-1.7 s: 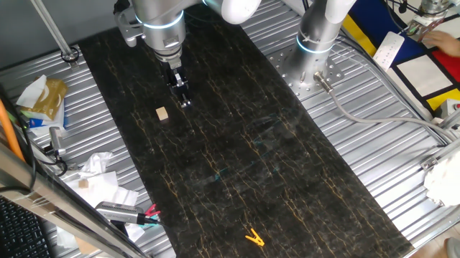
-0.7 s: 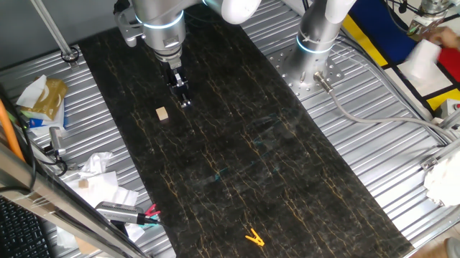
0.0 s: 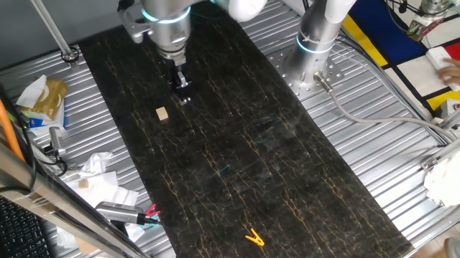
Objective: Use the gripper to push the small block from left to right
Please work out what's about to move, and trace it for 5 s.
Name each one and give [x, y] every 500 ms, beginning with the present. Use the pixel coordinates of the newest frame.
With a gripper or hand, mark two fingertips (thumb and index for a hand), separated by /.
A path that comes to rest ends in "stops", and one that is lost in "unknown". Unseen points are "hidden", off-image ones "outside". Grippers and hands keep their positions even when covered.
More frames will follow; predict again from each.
human hand: [443, 59]/[438, 73] [442, 61]/[437, 74] [441, 63]/[437, 74] [443, 68]/[439, 78] [449, 76]/[445, 85] [454, 86]/[448, 90] [451, 88]/[444, 93] [448, 90]/[440, 97] [446, 90]/[440, 100] outside outside
gripper: [183, 103]/[171, 84] [179, 99]/[174, 93] [175, 96]/[175, 96] [175, 96]/[175, 96] [174, 97]/[174, 97] [173, 98]/[173, 98] [173, 98]/[173, 98] [175, 101]/[171, 95] [176, 103]/[168, 92] [178, 106]/[163, 87] [176, 108]/[159, 89]

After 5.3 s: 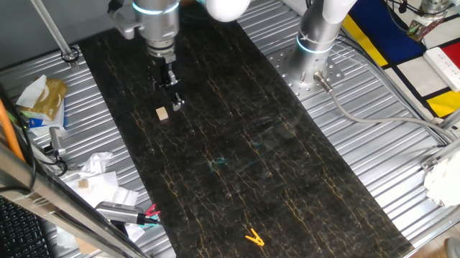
human hand: outside [449, 60]/[441, 69] [446, 77]/[443, 86] [452, 79]/[450, 89] [454, 80]/[452, 90] outside outside outside outside outside outside
gripper: [176, 108]/[158, 90] [172, 111]/[155, 92] [170, 113]/[153, 94] [169, 114]/[153, 95] [172, 117]/[153, 97] [171, 119]/[153, 99] [167, 114]/[149, 95] [166, 113]/[151, 96] [166, 114]/[152, 99] stops

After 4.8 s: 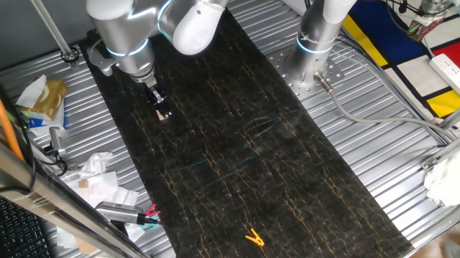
gripper: [165, 116]/[152, 101] [166, 118]/[153, 103] [166, 119]/[153, 104] [167, 120]/[154, 105] [167, 121]/[154, 106] [168, 122]/[155, 107] stops

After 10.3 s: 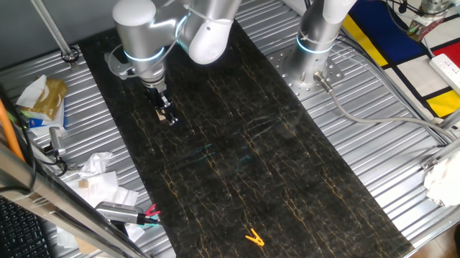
small wooden block: [162, 113] [162, 113] [162, 113] [162, 113] [163, 113] [163, 114] [163, 115] [164, 117] [165, 119] [165, 120] [166, 123]
gripper: [171, 124]/[155, 106] [171, 124]/[156, 107] [172, 125]/[158, 107] [172, 125]/[159, 107] [171, 126]/[159, 108] [171, 128]/[160, 110] [172, 130]/[160, 111] [172, 131]/[161, 113] [172, 132]/[161, 113] [172, 134]/[162, 115] [173, 135]/[164, 118]

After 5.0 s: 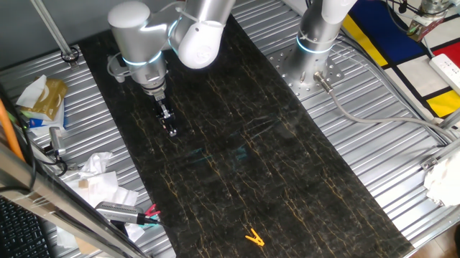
small wooden block: [166, 123] [167, 126] [168, 129] [170, 133] [171, 138] [172, 141] [173, 143] stops
gripper: [173, 135]/[164, 118] [173, 138]/[166, 122] [174, 140]/[167, 124] [175, 143]/[168, 127] [175, 147]/[169, 130] [175, 150]/[170, 133] [175, 153]/[169, 136] [174, 155]/[169, 137] stops

